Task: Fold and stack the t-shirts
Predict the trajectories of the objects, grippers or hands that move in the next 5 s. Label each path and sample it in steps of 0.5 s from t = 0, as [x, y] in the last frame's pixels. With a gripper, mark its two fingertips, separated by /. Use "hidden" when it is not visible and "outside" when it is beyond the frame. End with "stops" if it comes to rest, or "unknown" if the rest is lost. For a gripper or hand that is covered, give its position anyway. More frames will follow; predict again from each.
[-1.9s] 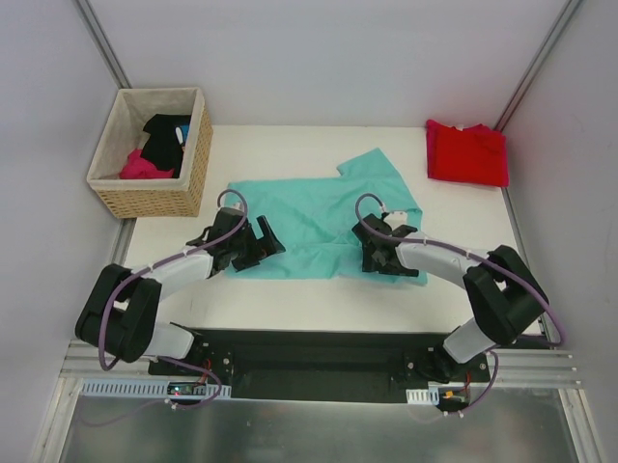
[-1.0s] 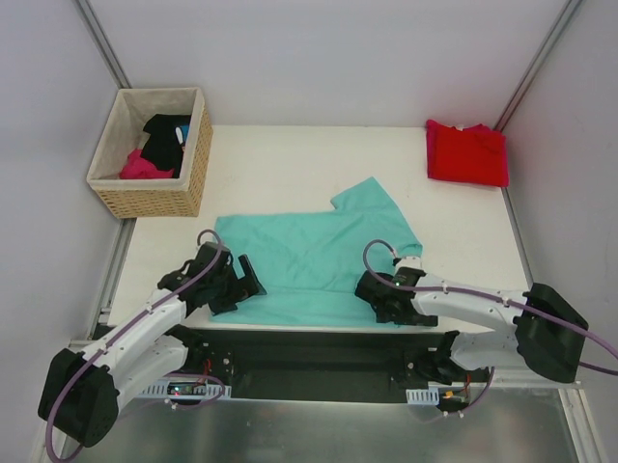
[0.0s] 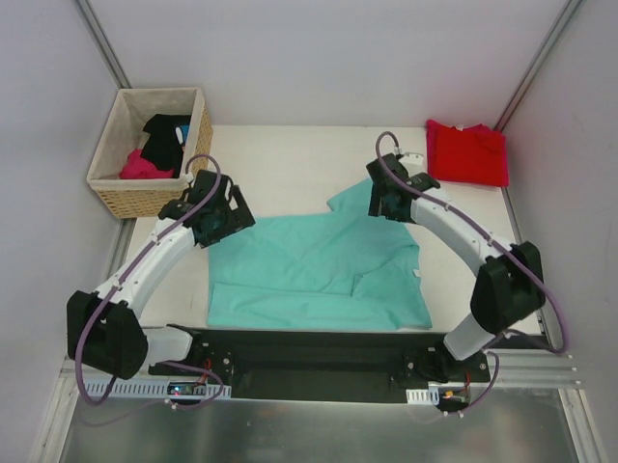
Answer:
robot's left gripper: [219, 238]/[250, 223] [220, 240]/[247, 222] [228, 233]/[253, 214] [230, 233]/[255, 215] [232, 233]/[256, 215] [234, 223]/[259, 205] [240, 197]/[262, 183] [243, 199]/[259, 189] [233, 213]/[248, 202] [236, 206]/[248, 197] [240, 204]/[248, 198]
robot's right gripper: [384, 213]/[417, 218] [366, 184]/[395, 191] [342, 191]/[366, 201] [352, 190]/[375, 202] [363, 191]/[387, 203] [373, 200]/[399, 211] [375, 192]/[402, 202] stops

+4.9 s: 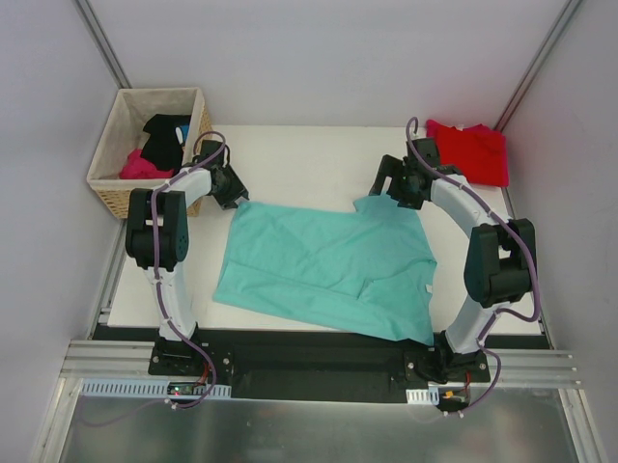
robot's left gripper: [239, 204]/[248, 198] [242, 204]/[246, 201] [244, 203]/[244, 203] [245, 203]/[245, 203] [246, 203]/[246, 203] [246, 203]/[246, 202] [246, 203]/[246, 202] [247, 202]/[247, 202] [245, 208]/[246, 207] [241, 214]/[242, 214] [234, 228]/[235, 227]
robot's right gripper: [371, 194]/[398, 204] [371, 194]/[398, 204] [384, 191]/[410, 203] [393, 180]/[417, 193] [395, 179]/[413, 190] [398, 186]/[409, 193] [395, 188]/[402, 193] [397, 190]/[397, 190] [395, 197]/[395, 197] [403, 204]/[403, 204] [430, 228]/[430, 228]

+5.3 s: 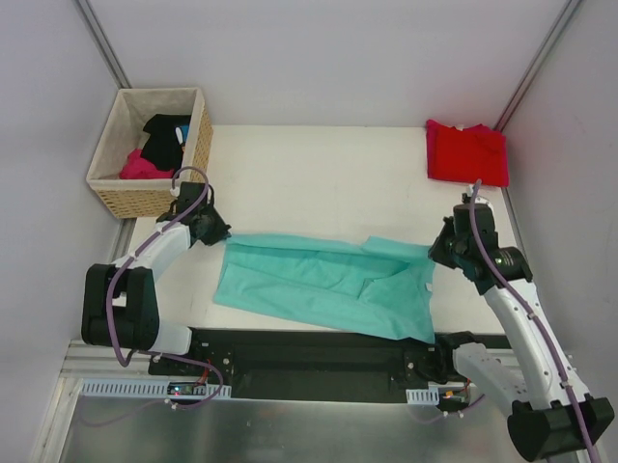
teal t-shirt: [330, 283] [329, 286] [328, 288] [326, 290] [325, 290] [325, 290] [325, 290] [326, 287] [328, 274] [329, 254] [329, 245]
robot's left gripper: [228, 233]/[228, 233] [227, 235]/[228, 235] [225, 248]/[226, 248] [223, 250]/[223, 250] [211, 258]/[232, 242] [211, 245]/[236, 225] [245, 255]/[272, 241] [241, 265]/[268, 250] [247, 253]/[274, 239] [247, 240]/[272, 223] [246, 238]/[271, 221]
robot's right gripper: [432, 250]/[432, 250] [424, 282]/[424, 282] [426, 291]/[426, 291] [419, 307]/[419, 307] [410, 310]/[410, 310] [387, 268]/[424, 274] [380, 264]/[414, 266] [384, 271]/[417, 274] [378, 254]/[409, 256] [383, 227]/[413, 230] [385, 221]/[414, 224]

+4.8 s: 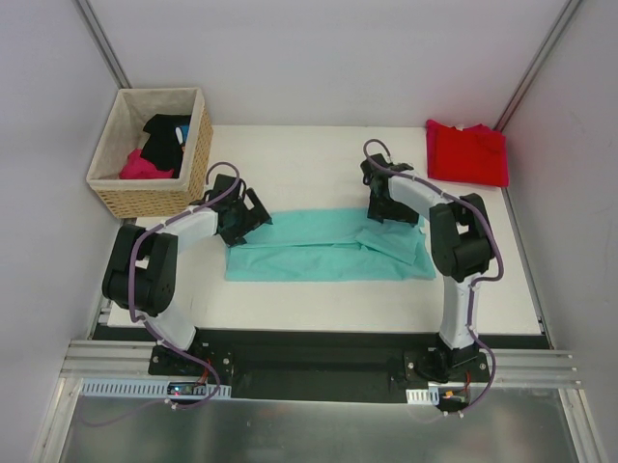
teal t-shirt: [329, 245] [329, 245] [328, 246] [324, 256] [322, 266] stops
robot's left gripper: [246, 239]/[271, 222] [247, 228]/[271, 210] [246, 234]/[271, 216] [248, 236]/[273, 219] [303, 209]/[328, 197] [350, 239]/[367, 226] [359, 244]/[372, 230] [345, 236]/[358, 222] stops
robot's right gripper: [385, 221]/[414, 224] [380, 221]/[412, 223] [375, 235]/[405, 235] [367, 259]/[398, 256] [380, 253]/[414, 252] [396, 247]/[433, 249] [398, 252]/[434, 254] [395, 257]/[431, 258] [379, 264]/[412, 262] [370, 267]/[402, 264] [361, 273]/[394, 269]

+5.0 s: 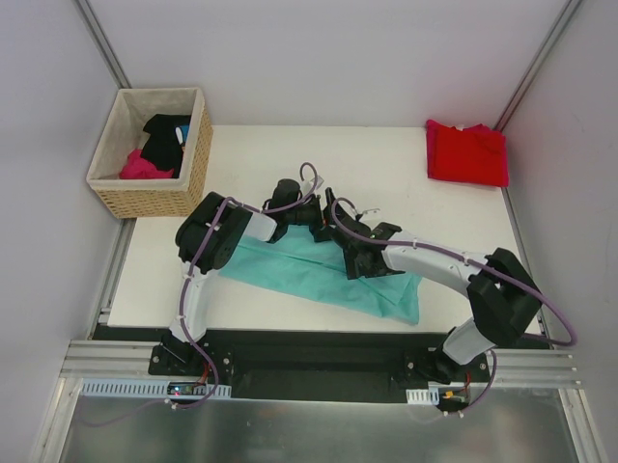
robot's right gripper: [362, 273]/[395, 268] [354, 262]/[387, 258] [362, 263]/[365, 263] [358, 263]/[364, 263] [356, 263]/[358, 263] [357, 269]/[357, 269] [358, 285]/[358, 285] [369, 271]/[369, 271] [368, 267]/[368, 267] [349, 282]/[349, 282] [346, 294]/[346, 294]

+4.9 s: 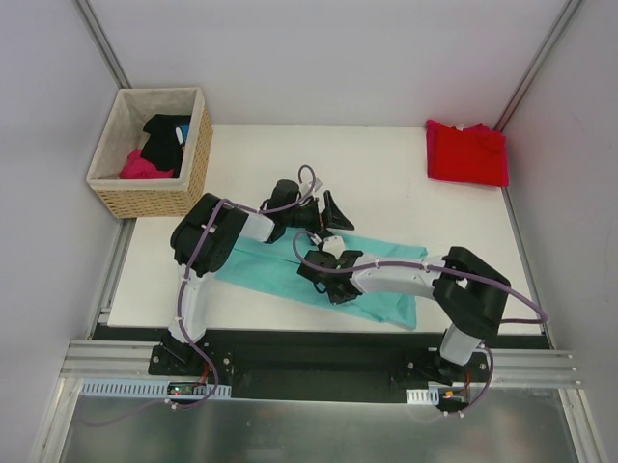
teal t-shirt: [317, 271] [317, 271] [317, 271] [317, 269] [317, 269] [317, 265] [317, 254] [317, 243] [316, 235] stops
robot's left gripper: [339, 240]/[353, 228] [325, 208]/[344, 200] [260, 244]/[286, 239] [252, 241]/[277, 236] [256, 242]/[280, 237] [258, 242]/[281, 237] [259, 242]/[282, 237] [258, 242]/[282, 236] [254, 240]/[277, 233] [267, 247]/[287, 241] [257, 277]/[279, 269]
robot's right gripper: [345, 295]/[345, 295] [362, 248]/[383, 247] [371, 269]/[404, 267] [363, 256]/[394, 257] [377, 244]/[401, 258] [380, 236]/[400, 254] [381, 233]/[399, 252] [373, 193]/[392, 211] [348, 159]/[367, 176] [362, 141]/[387, 155] [361, 182]/[387, 193]

